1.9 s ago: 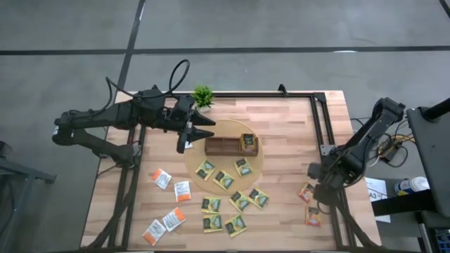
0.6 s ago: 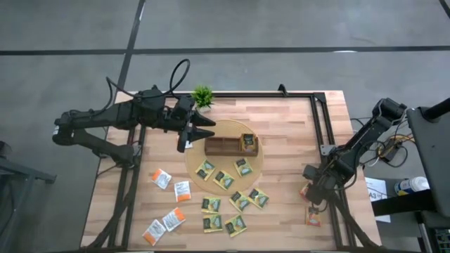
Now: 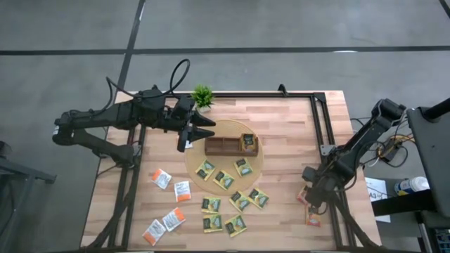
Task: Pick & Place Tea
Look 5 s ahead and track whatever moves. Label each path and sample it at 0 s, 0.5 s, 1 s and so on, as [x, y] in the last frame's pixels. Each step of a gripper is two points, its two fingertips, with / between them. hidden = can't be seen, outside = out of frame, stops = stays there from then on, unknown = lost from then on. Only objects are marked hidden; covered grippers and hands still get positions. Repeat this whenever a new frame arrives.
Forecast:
red-orange tea packet: [306, 196] [307, 196] [304, 197] [293, 194] [278, 183] hidden hidden hidden hidden hidden hidden
robot's left gripper: [216, 125]/[215, 133] [216, 124]/[215, 133] [216, 124]/[215, 133] [216, 124]/[215, 133] [214, 127]/[213, 135] [210, 126]/[208, 135] [205, 124]/[203, 133] stops
robot's right gripper: [309, 195]/[313, 188] [309, 194]/[312, 186] [308, 195]/[308, 195] [296, 194]/[296, 194] [278, 178]/[278, 178] [262, 152]/[262, 152] [253, 141]/[253, 141] [249, 137]/[249, 137] [251, 135]/[251, 135] [251, 135]/[251, 135] [251, 139]/[250, 134]

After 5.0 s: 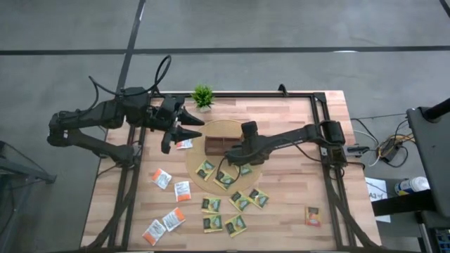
robot's right gripper: [251, 139]/[250, 134] [252, 141]/[252, 134] [252, 151]/[252, 149] [245, 137]/[245, 137] [246, 135]/[246, 135] [248, 137]/[248, 137] [253, 138]/[253, 138] [249, 140]/[249, 139] [251, 143]/[252, 138] [253, 144]/[254, 140] [252, 144]/[252, 143]

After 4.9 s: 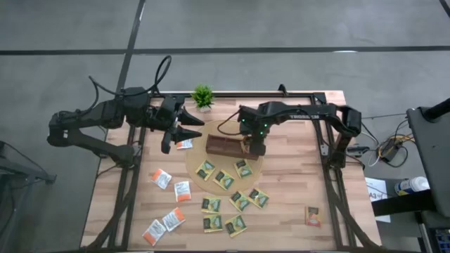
robot's right gripper: [252, 144]/[252, 142] [253, 143]/[253, 143] [254, 140]/[254, 140] [254, 143]/[254, 142] [254, 144]/[254, 144] [254, 146]/[255, 144] [257, 151]/[258, 146] [273, 173]/[274, 166] [297, 196]/[297, 188] [317, 209]/[316, 201] [314, 218]/[312, 207]

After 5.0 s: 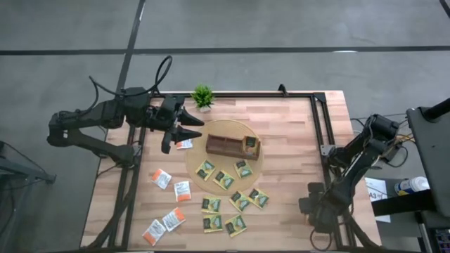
robot's right gripper: [314, 218]/[312, 207] [309, 219]/[308, 209] [309, 218]/[309, 208] [309, 214]/[309, 204] [309, 209]/[309, 208] [307, 205]/[307, 205] [292, 188]/[292, 187] [273, 159]/[273, 159] [261, 142]/[261, 142] [248, 139]/[248, 139] [248, 139]/[248, 139]

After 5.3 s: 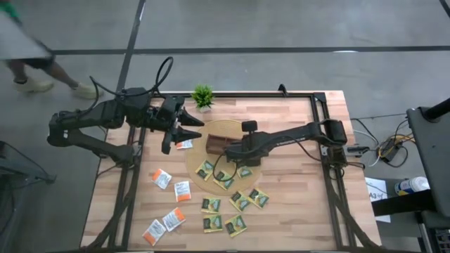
robot's right gripper: [249, 139]/[249, 139] [249, 143]/[249, 139] [250, 143]/[250, 138] [248, 152]/[248, 152] [249, 152]/[249, 152] [249, 153]/[249, 153] [249, 152]/[249, 152] [249, 152]/[249, 152] [248, 152]/[248, 152] [255, 149]/[255, 149] [257, 169]/[257, 169]

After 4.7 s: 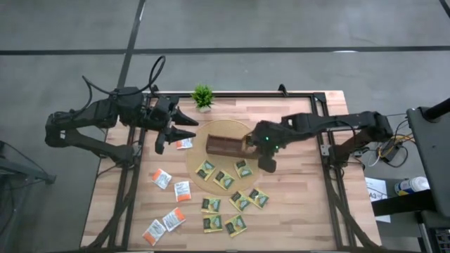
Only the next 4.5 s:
yellow-green tea packet: [259, 198] [259, 198] [259, 198] [259, 198] hidden hidden hidden hidden [250, 171] [245, 159]
robot's left gripper: [198, 125]/[196, 134] [198, 126]/[196, 136] [198, 126]/[196, 135] [199, 126]/[197, 136] [199, 127]/[197, 136] [199, 127]/[197, 137] [199, 128]/[197, 137] [199, 127]/[197, 137] [206, 126]/[204, 135] [220, 134]/[220, 143]
robot's right gripper: [256, 154]/[256, 154] [259, 177]/[259, 177] [266, 191]/[267, 189] [266, 197]/[270, 189] [257, 201]/[262, 193] [258, 201]/[264, 194] [259, 200]/[262, 196] [259, 192]/[259, 192] [253, 169]/[253, 169] [249, 159]/[249, 159]

